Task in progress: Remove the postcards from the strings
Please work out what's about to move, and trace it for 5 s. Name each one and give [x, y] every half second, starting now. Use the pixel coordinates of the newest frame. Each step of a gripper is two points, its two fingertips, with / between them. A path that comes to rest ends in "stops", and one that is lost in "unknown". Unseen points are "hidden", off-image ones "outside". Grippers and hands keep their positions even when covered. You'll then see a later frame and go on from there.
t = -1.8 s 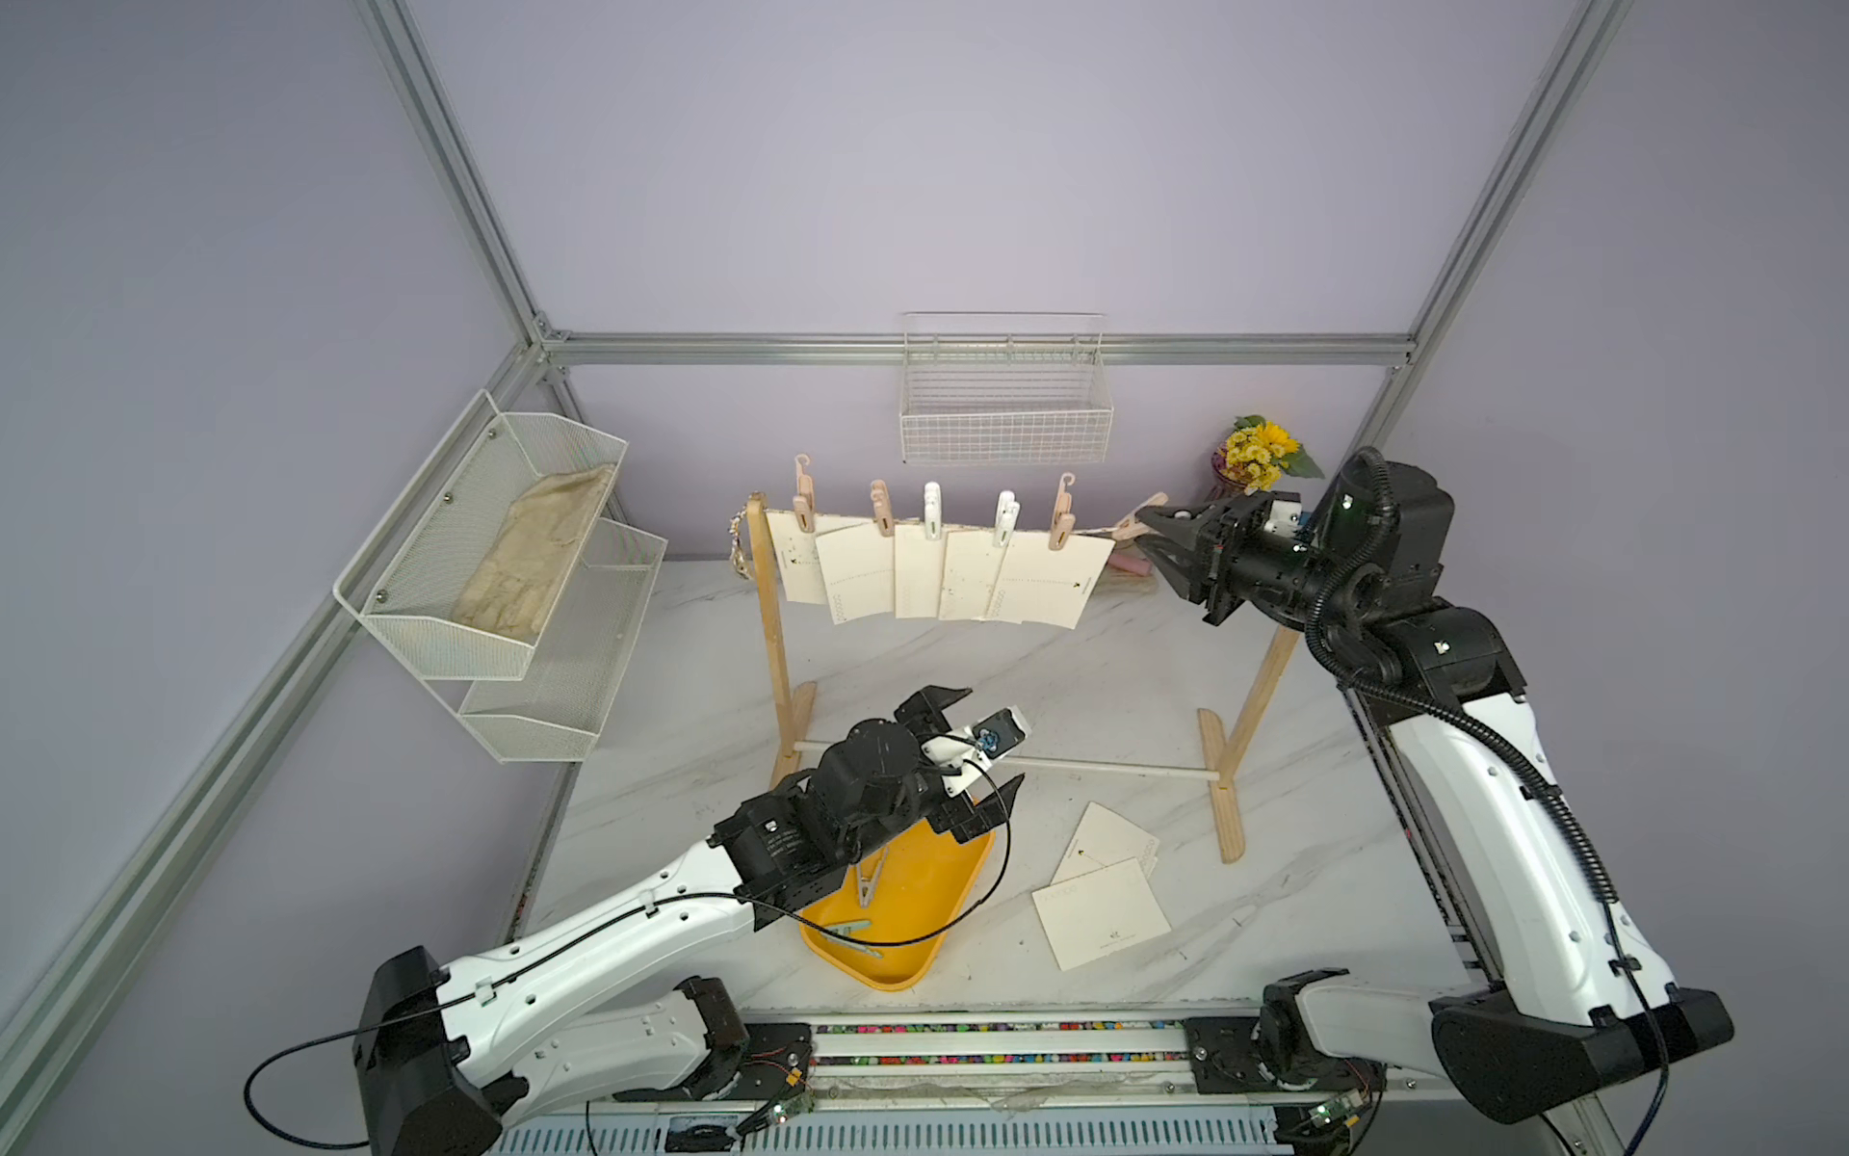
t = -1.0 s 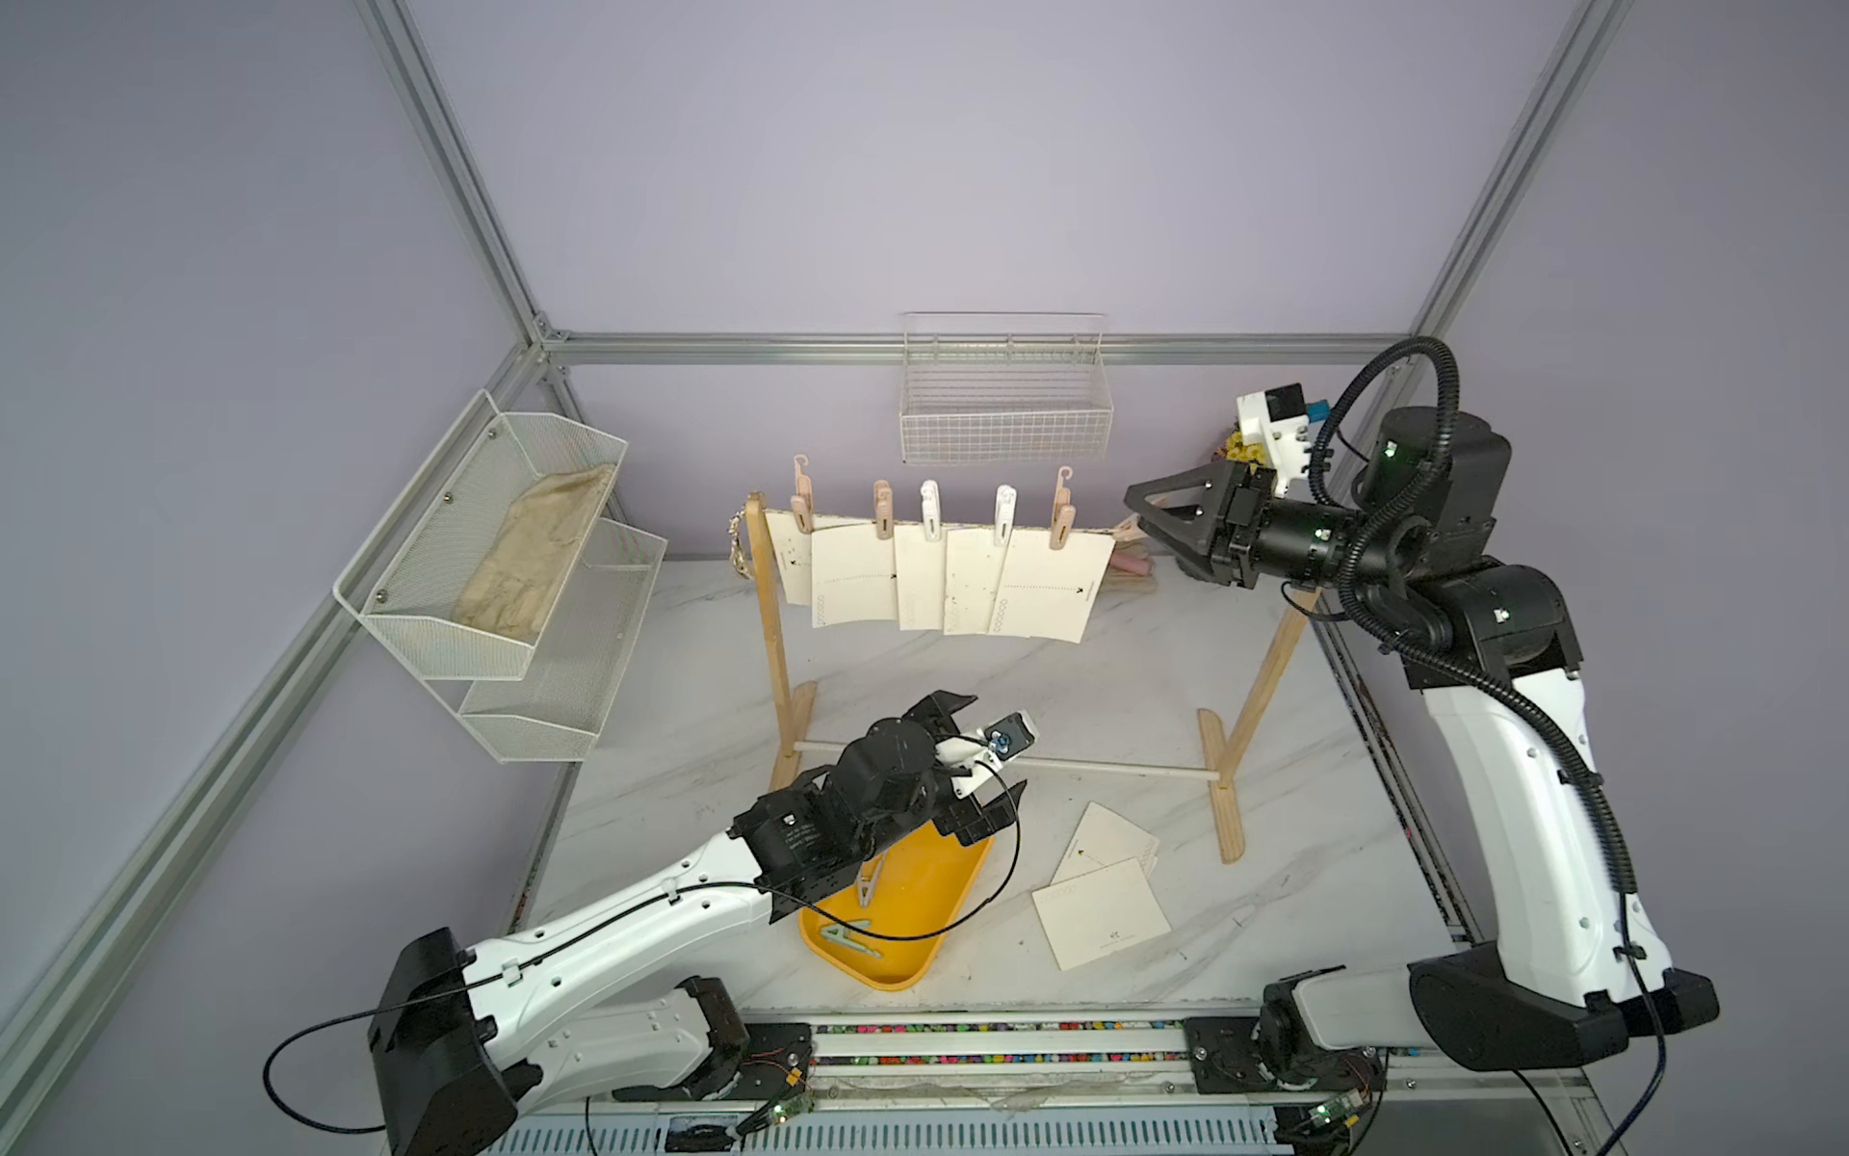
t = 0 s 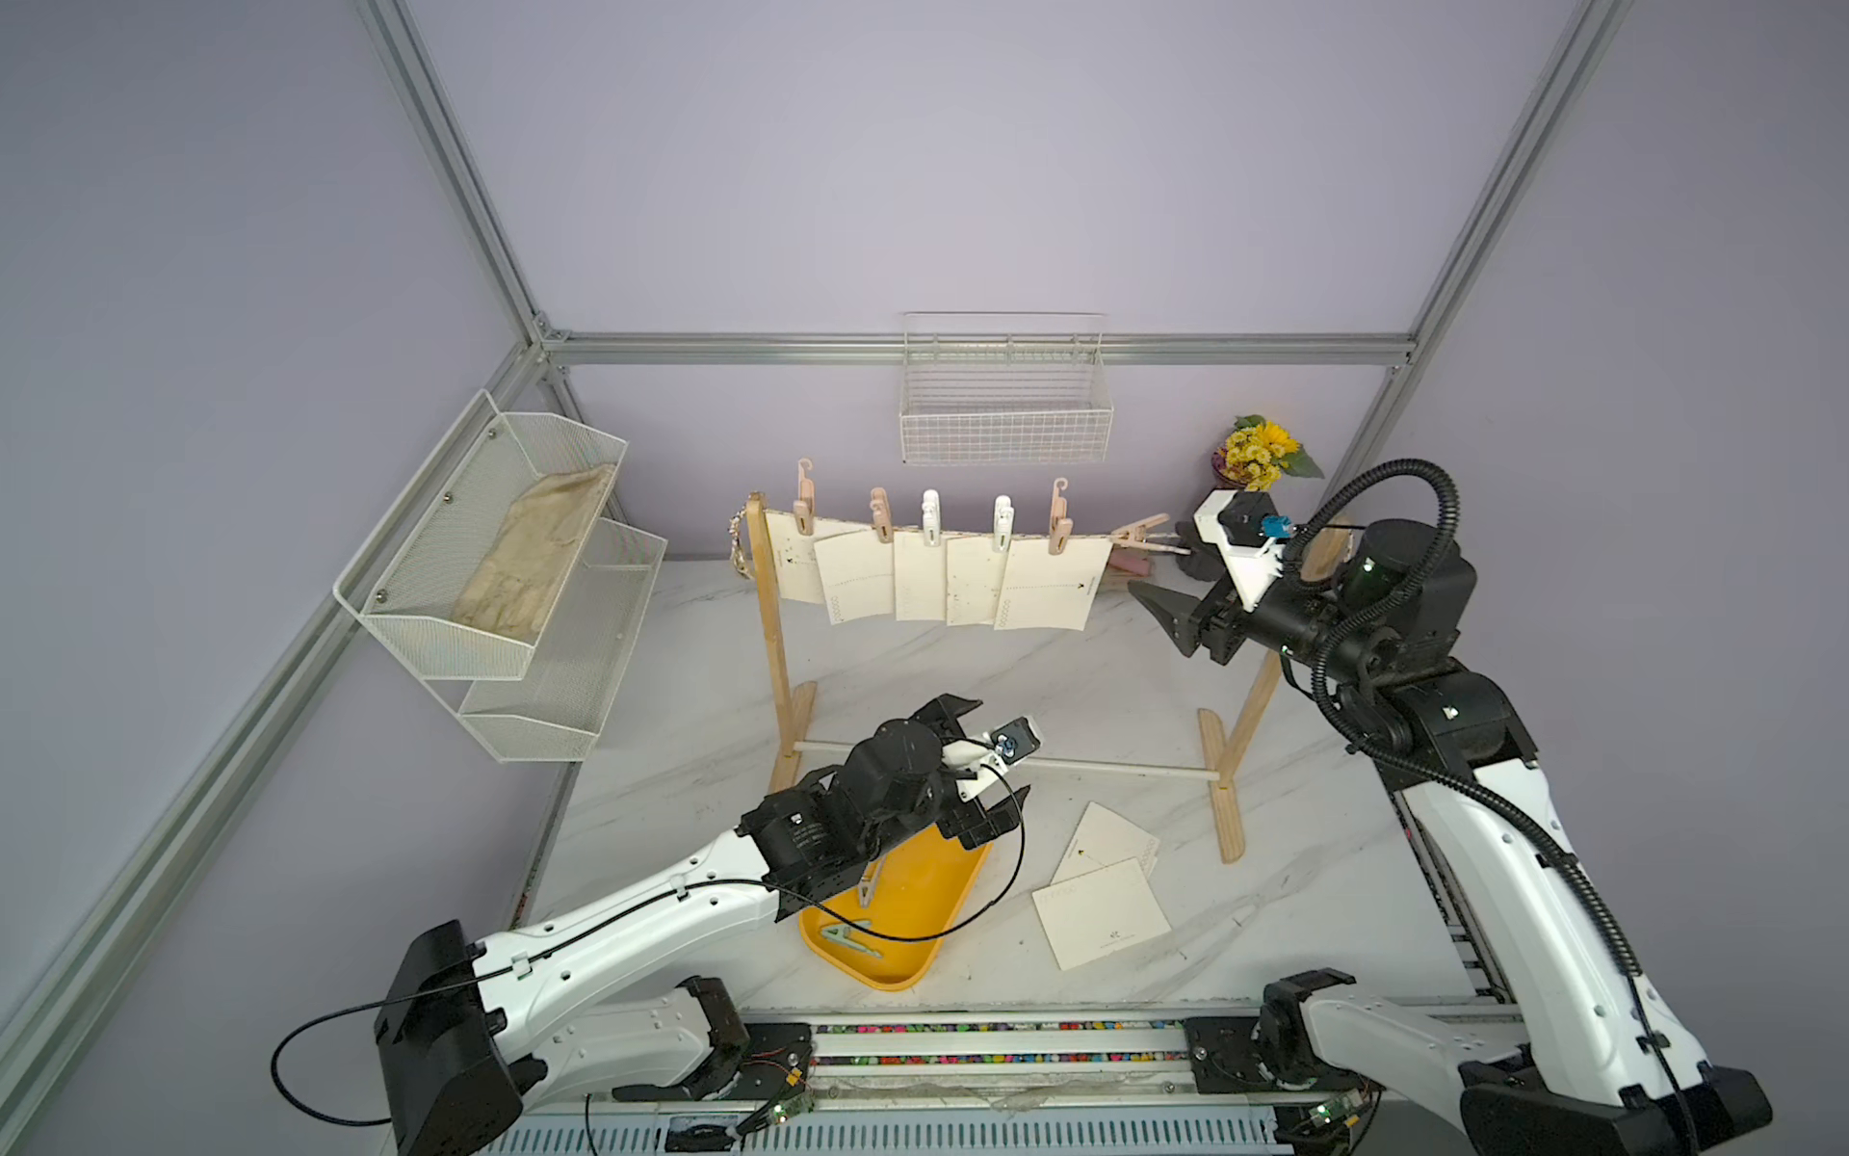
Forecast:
robot's right gripper: [1132, 585]/[1177, 530] [1112, 571]/[1145, 519] [1108, 551]/[1137, 505] [1112, 535]/[1129, 508] [1120, 517]/[1132, 498] [1111, 531]/[1141, 482] [1128, 557]/[1156, 502] [1122, 551]/[1150, 478] [1100, 579]/[1107, 522] [1109, 564]/[1114, 521] [1122, 550]/[1128, 514]

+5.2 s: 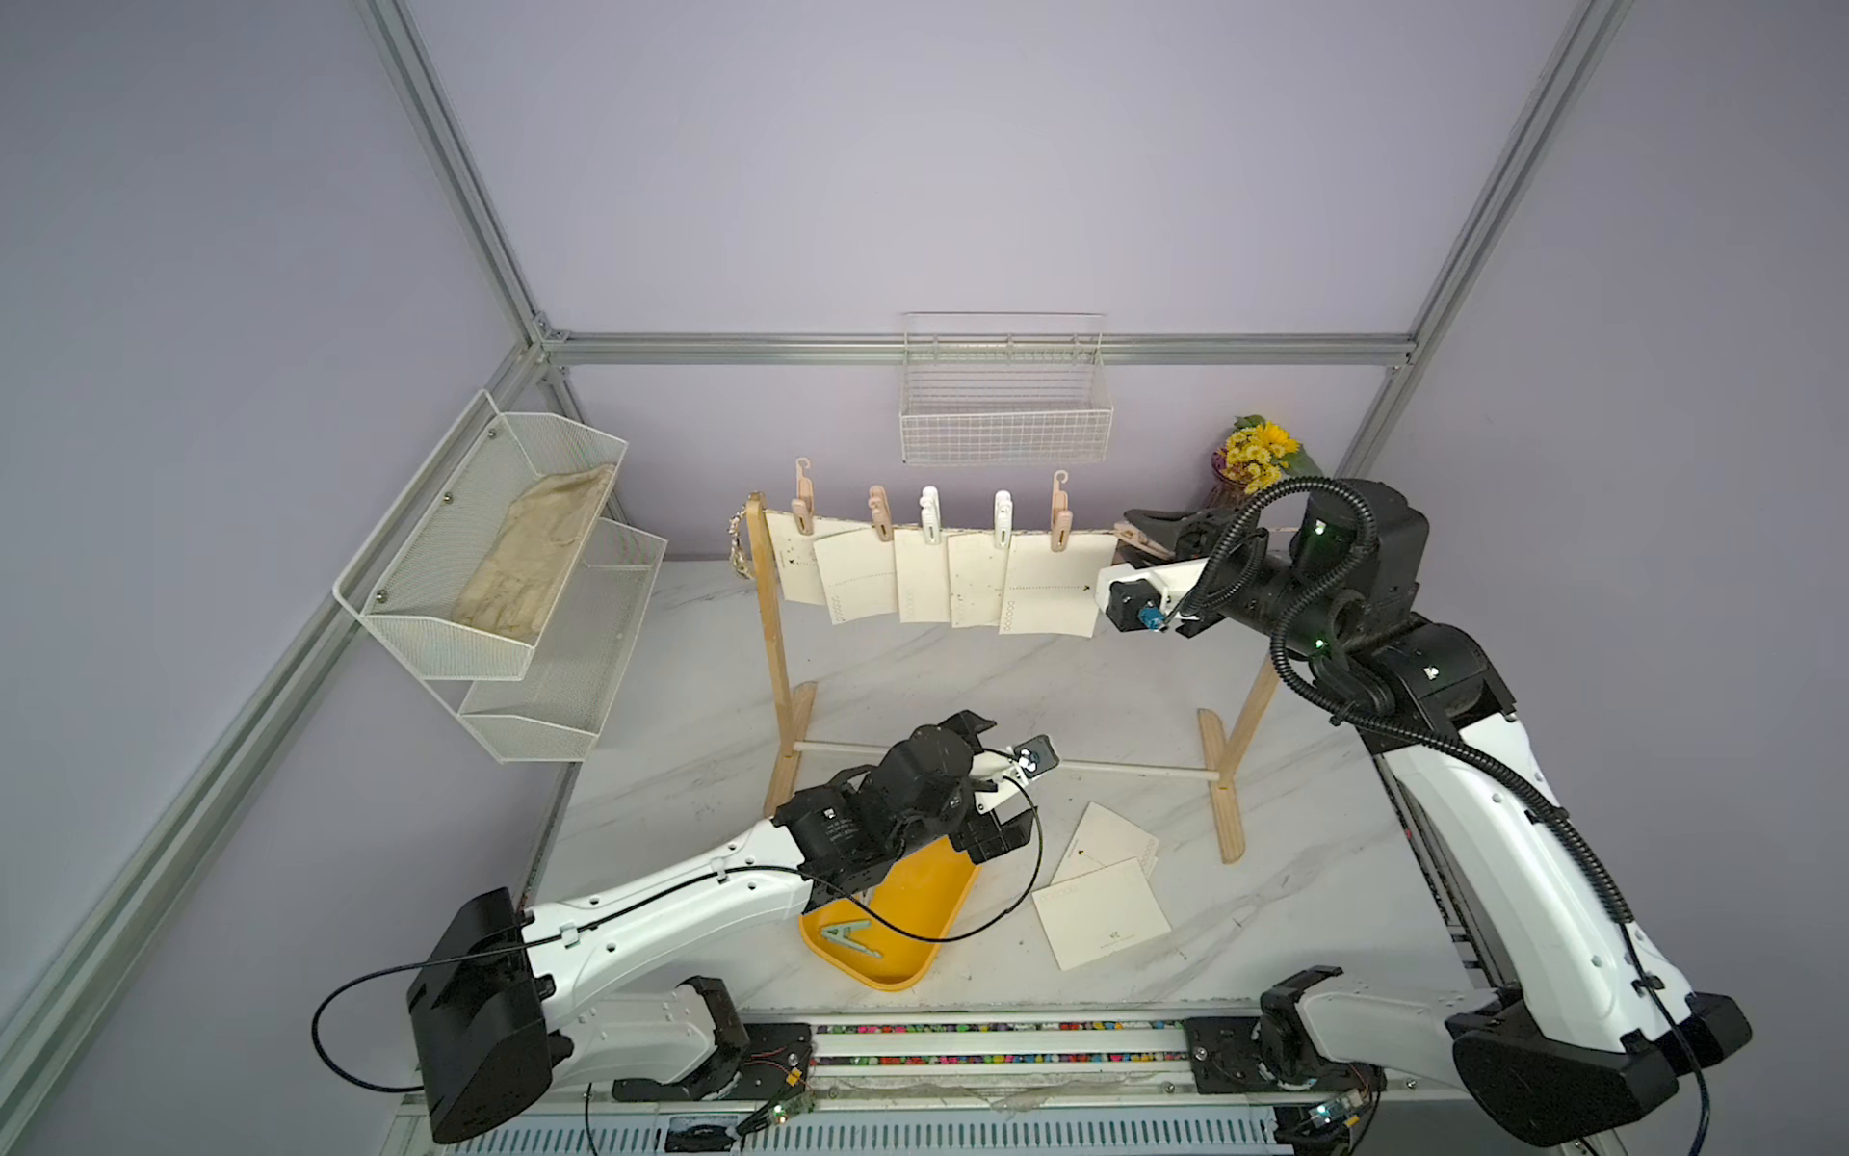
pink clothespin: [1141, 538] [1126, 583] [1111, 629] [1018, 722] [913, 821] [913, 848] stops
robot's left gripper: [994, 728]/[1031, 808] [994, 728]/[1031, 808] [972, 707]/[1018, 782] [728, 627]/[844, 659] [703, 637]/[820, 666] [861, 633]/[942, 703] [950, 616]/[1005, 697] [985, 599]/[1035, 674] [1001, 578]/[1044, 638] [1018, 588]/[1041, 623] [1028, 598]/[1033, 604]
robot's right gripper: [1124, 548]/[1130, 515] [1129, 545]/[1134, 520] [1107, 618]/[1110, 592] [972, 749]/[969, 723] [908, 859]/[897, 794] [931, 738]/[957, 663] [1088, 582]/[1161, 516] [1084, 527]/[1116, 488] [1079, 545]/[1094, 497] [1067, 540]/[1075, 498] [1045, 544]/[1048, 510]

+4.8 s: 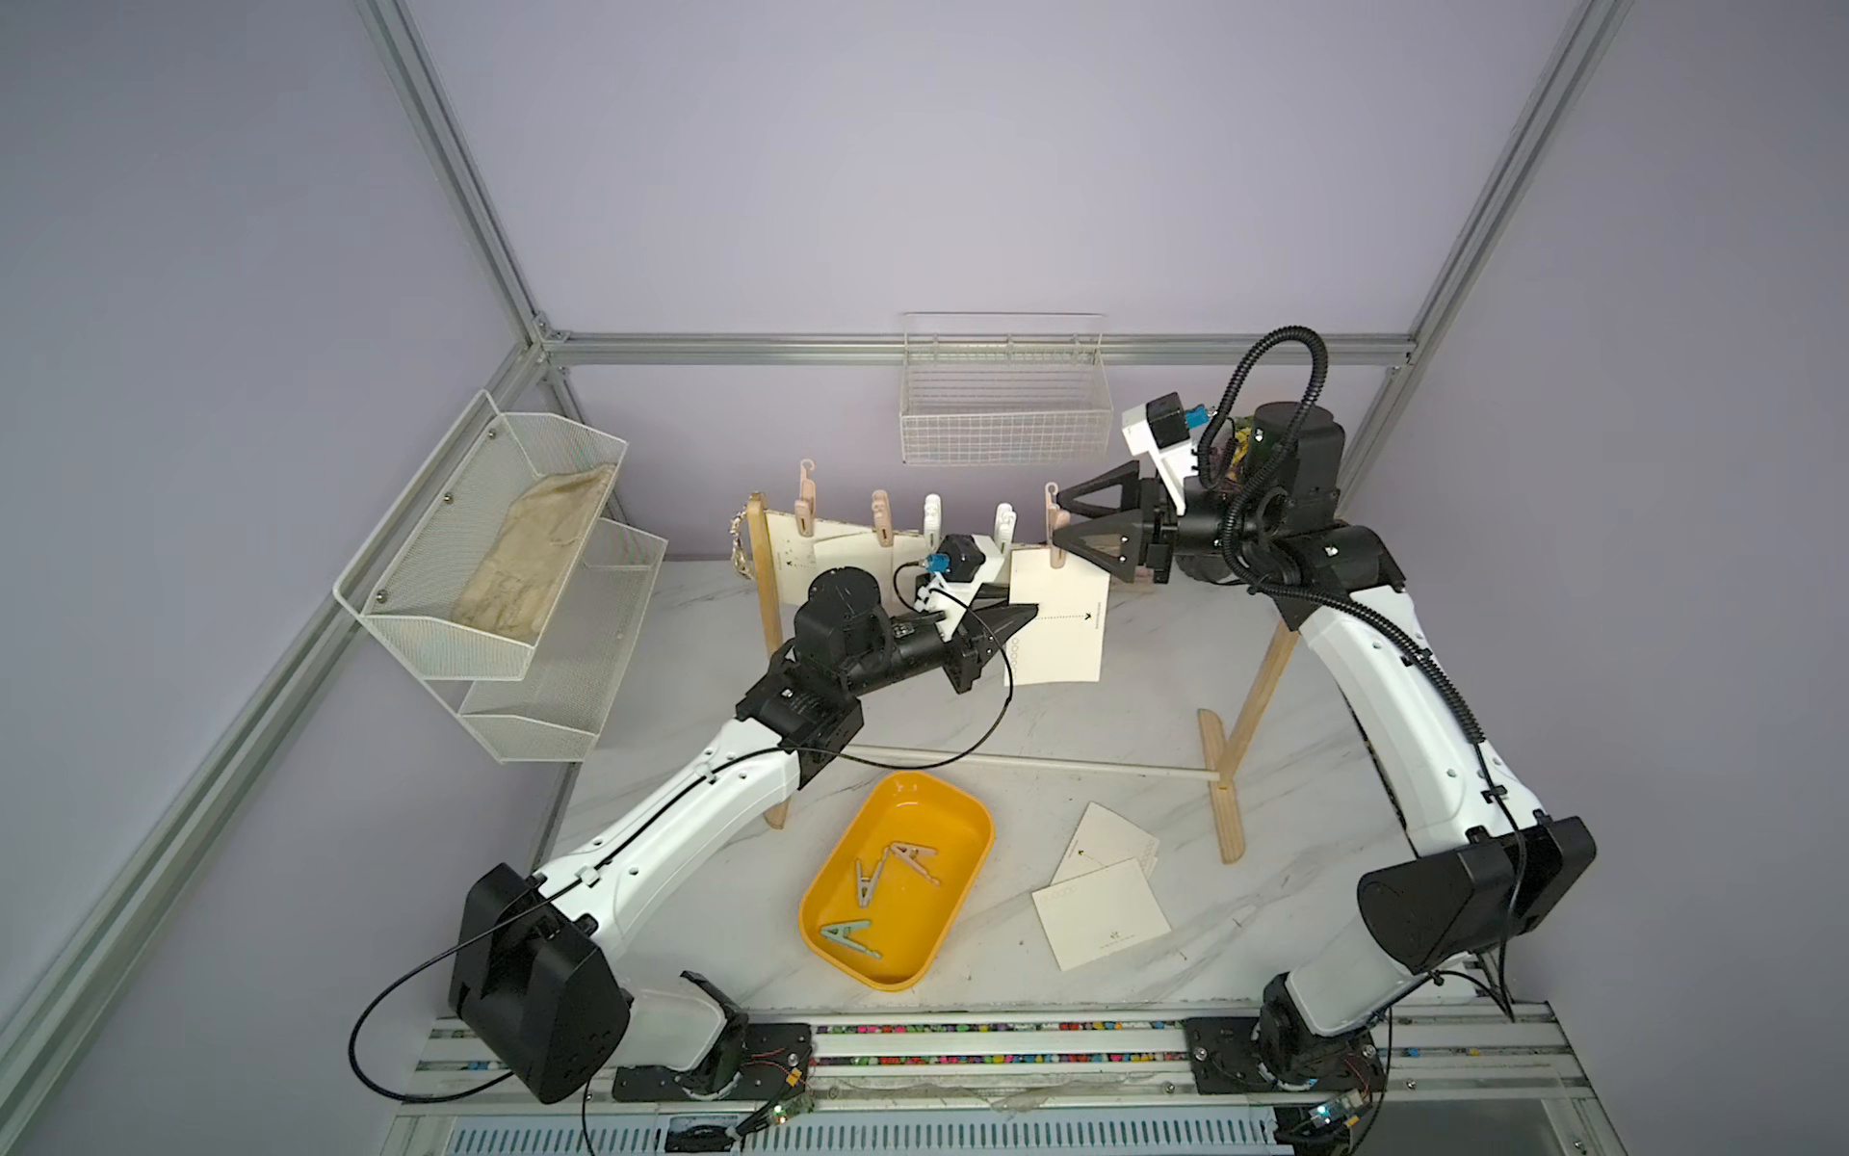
pink clothespin: [1054, 523] [1057, 523] [1064, 509] [1105, 464] [1011, 644] [918, 823] [890, 881] stops
cream postcard: [1057, 613] [1048, 603] [1044, 622] [1025, 659] [852, 642] [788, 630] [917, 661] [1071, 801] [1095, 868] [1070, 891] [1066, 905]
robot's left gripper: [1025, 594]/[1034, 609] [1024, 591]/[1028, 595] [1031, 599]/[1033, 601] [1012, 633]/[1013, 635] [745, 645]/[748, 647] [754, 622]/[757, 623] [894, 655]/[896, 658] [1055, 767]/[1056, 769] [1112, 837]/[1112, 838] [1093, 853]/[1097, 866] [1084, 772]/[1093, 814]
robot's right gripper: [1054, 537]/[1058, 502] [1045, 546]/[1047, 522] [1049, 525]/[1050, 509] [1093, 454]/[1103, 435] [1008, 644]/[1013, 622] [905, 822]/[916, 785] [993, 756]/[1031, 705] [1191, 697]/[1249, 666] [1206, 691]/[1272, 661] [1187, 688]/[1255, 655] [1147, 678]/[1218, 637]

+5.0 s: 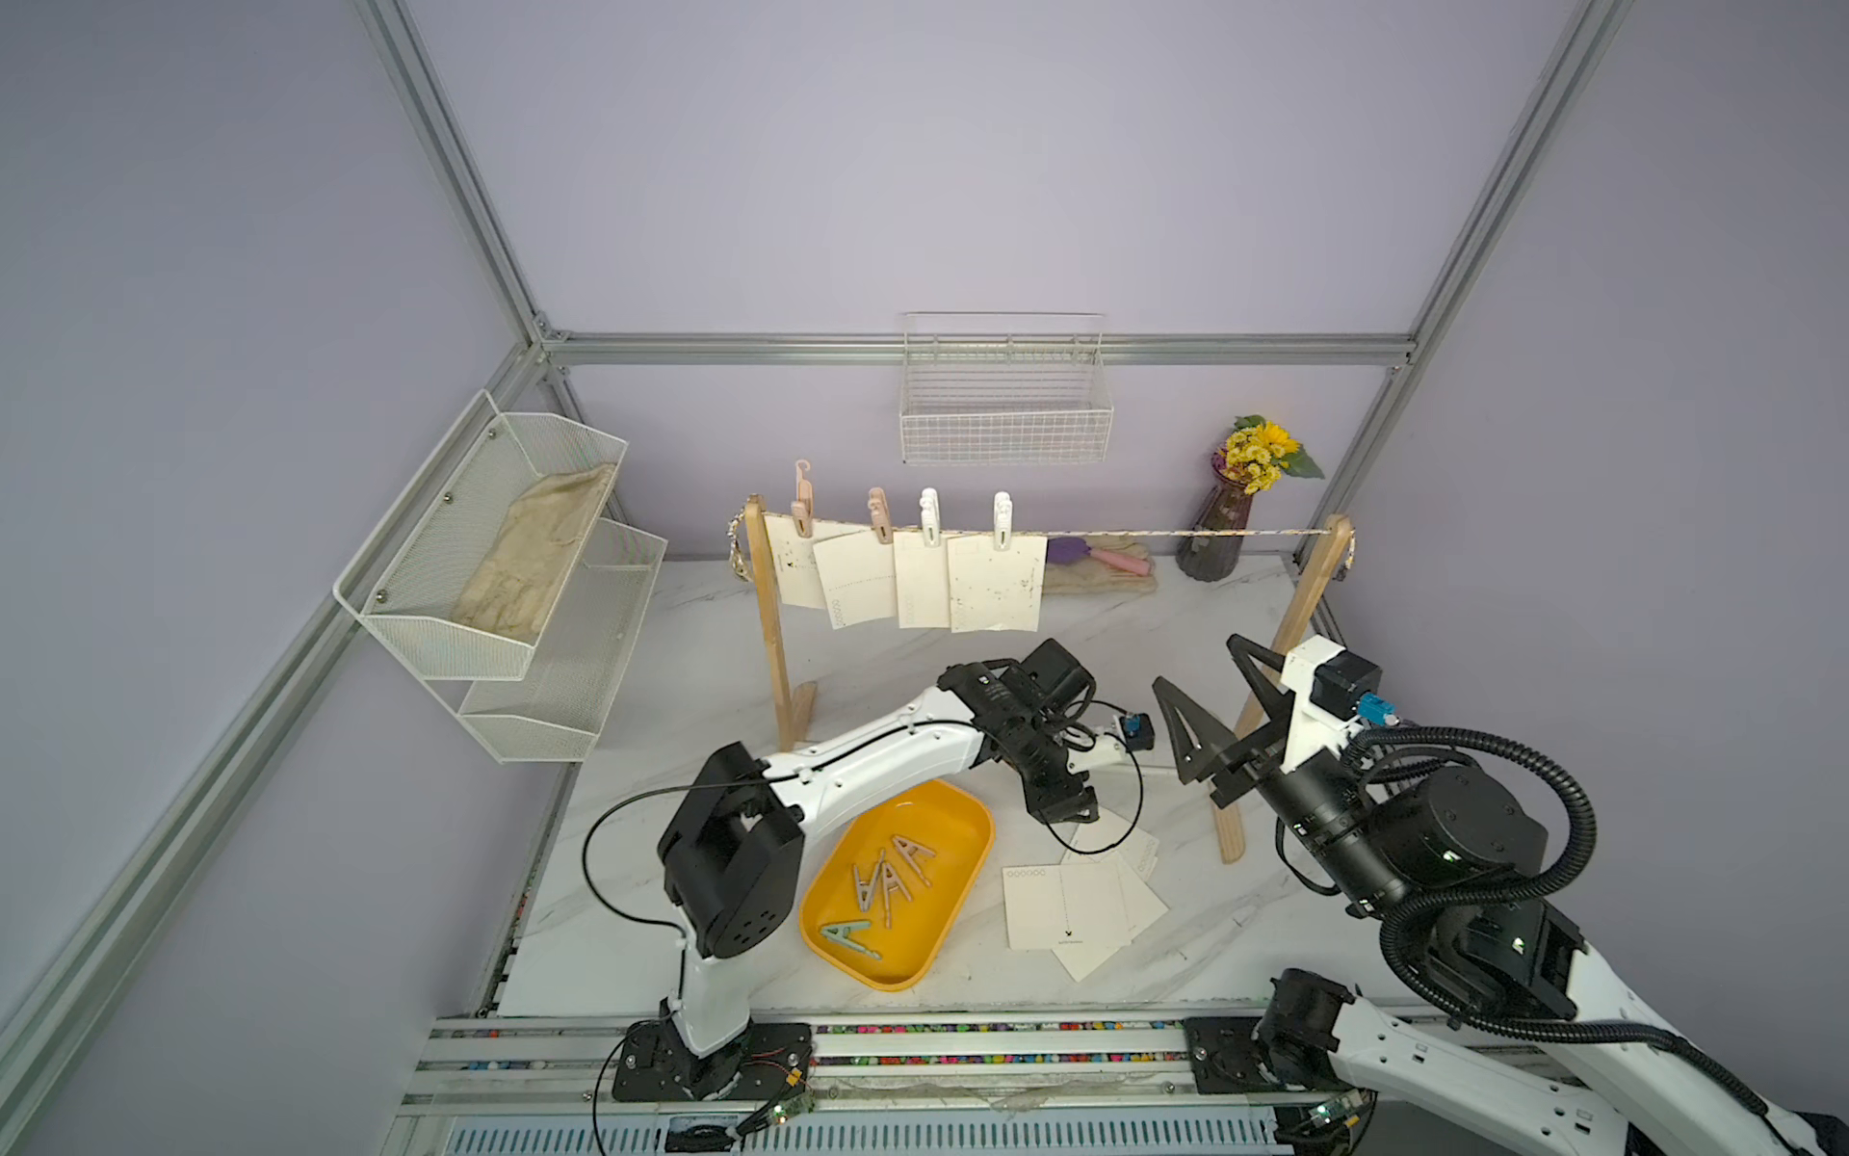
white clothespin: [1003, 520] [1003, 520] [1003, 520] [1003, 520] [1004, 519] [1005, 517] [1005, 519] [1007, 504] [1029, 494] [991, 590] [941, 815]
cream postcard: [997, 581] [997, 581] [994, 578] [994, 578] [994, 583] [994, 592] [994, 592] [996, 592] [965, 612] [789, 627] [776, 611]
robot's left gripper: [1084, 781]/[1093, 820] [952, 657]/[999, 725] [917, 607]/[967, 654] [940, 585]/[978, 624] [969, 589]/[982, 605] [974, 592]/[976, 593] [974, 592]/[975, 593] [974, 591]/[975, 592] [968, 616]/[969, 617] [782, 643]/[785, 645] [738, 621]/[741, 623]
robot's right gripper: [1152, 679]/[1222, 639] [1011, 584]/[1075, 534] [1031, 512]/[1075, 465] [1033, 533]/[1071, 484] [1027, 529]/[1063, 484] [992, 529]/[1018, 493] [989, 535]/[997, 506] [990, 514]/[994, 500] [1027, 463]/[1034, 445] [979, 591]/[983, 568] [874, 852]/[882, 800]

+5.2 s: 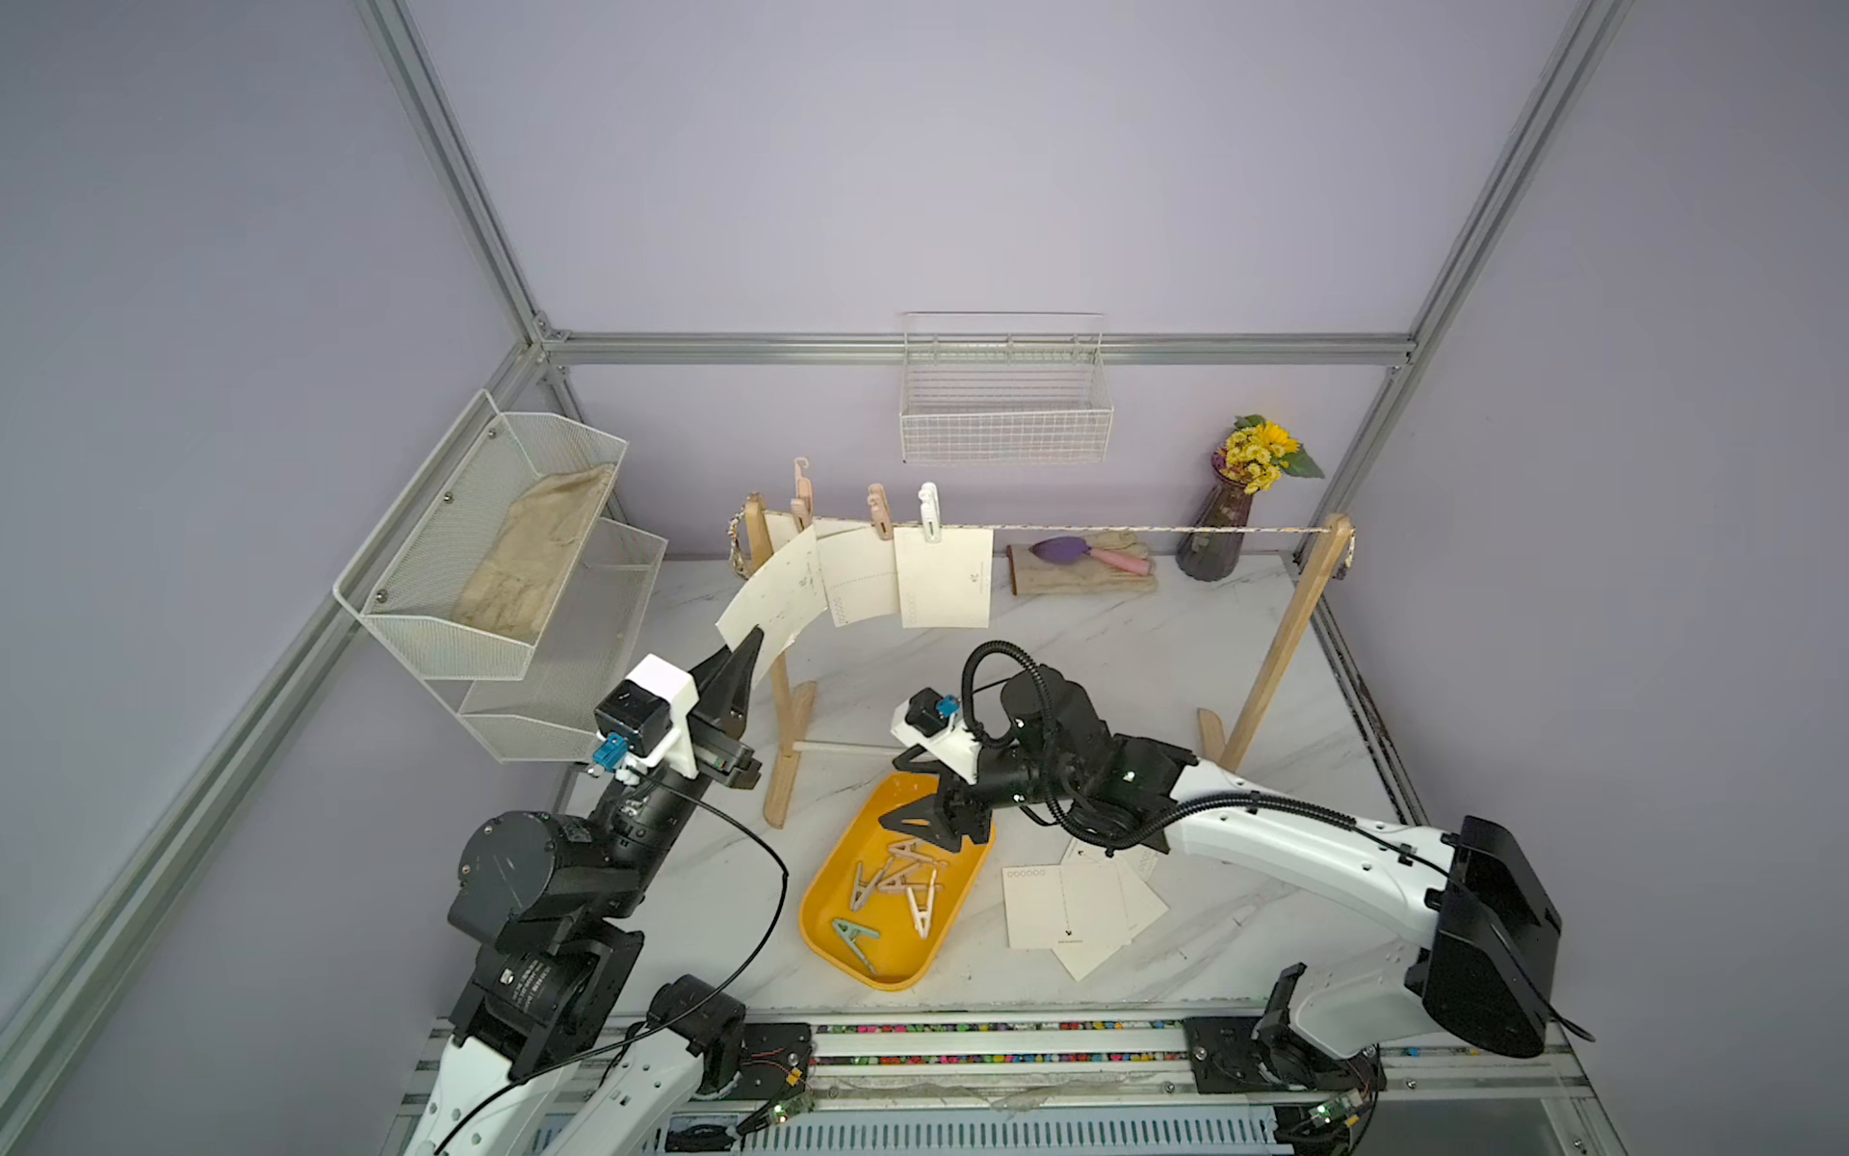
cream postcard: [771, 604] [949, 719] [1110, 822] [1157, 855] [1170, 896] stops
robot's left gripper: [764, 624]/[766, 625] [924, 667]/[926, 670] [1108, 818]/[1108, 819] [1161, 846]/[1161, 847] [1159, 842]/[1166, 849] [1147, 775]/[1164, 800] [970, 615]/[1026, 691] [832, 580]/[897, 619] [897, 589]/[936, 627] [897, 578]/[936, 609] [898, 570]/[934, 598]
robot's right gripper: [884, 819]/[897, 765] [1086, 666]/[1136, 613] [1207, 616]/[1278, 575] [1219, 610]/[1292, 567] [1207, 608]/[1280, 565] [1195, 607]/[1274, 562] [1076, 582]/[1155, 523] [941, 513]/[996, 458] [963, 508]/[1011, 464] [954, 519]/[994, 471] [953, 525]/[988, 475]

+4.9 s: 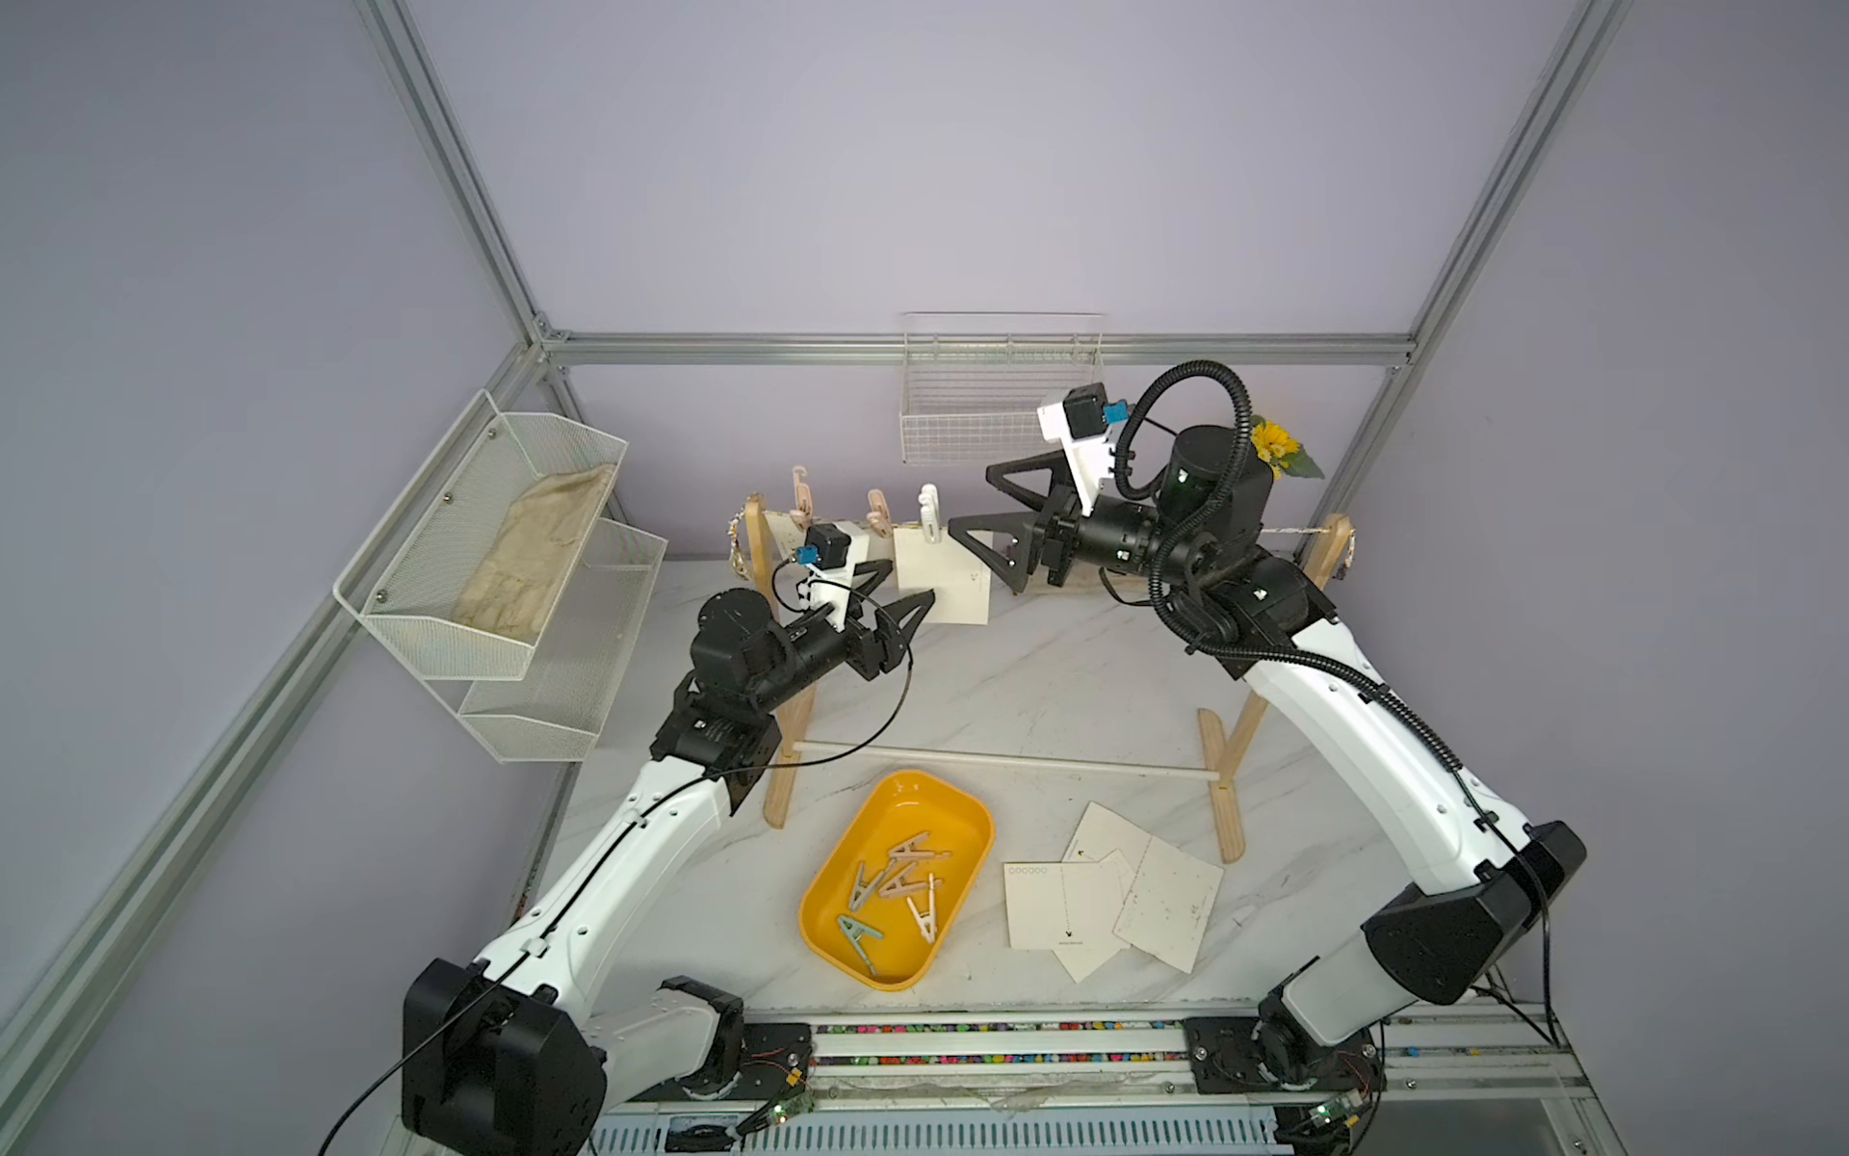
white clothespin: [930, 512] [927, 506] [927, 509] [930, 512] [930, 503] [939, 471] [979, 494] [965, 642] [898, 808] [898, 841] [898, 867]
cream postcard: [945, 572] [951, 587] [948, 584] [948, 584] [948, 584] [951, 604] [922, 642] [771, 630] [765, 630] [889, 670] [1006, 727]
robot's left gripper: [892, 567]/[931, 595] [926, 587]/[933, 594] [929, 589]/[930, 590] [927, 588]/[928, 590] [927, 591]/[929, 592] [931, 617]/[932, 618] [901, 654]/[902, 656] [765, 655]/[767, 656] [753, 654]/[755, 655] [849, 664]/[851, 666] [996, 733]/[996, 735]
robot's right gripper: [953, 524]/[989, 474] [950, 529]/[982, 476] [914, 524]/[937, 472] [913, 528]/[919, 499] [916, 508]/[919, 491] [928, 470]/[933, 454] [969, 491]/[974, 472] [954, 642]/[957, 621] [888, 822]/[898, 785] [949, 721]/[984, 678] [1132, 625]/[1195, 592]

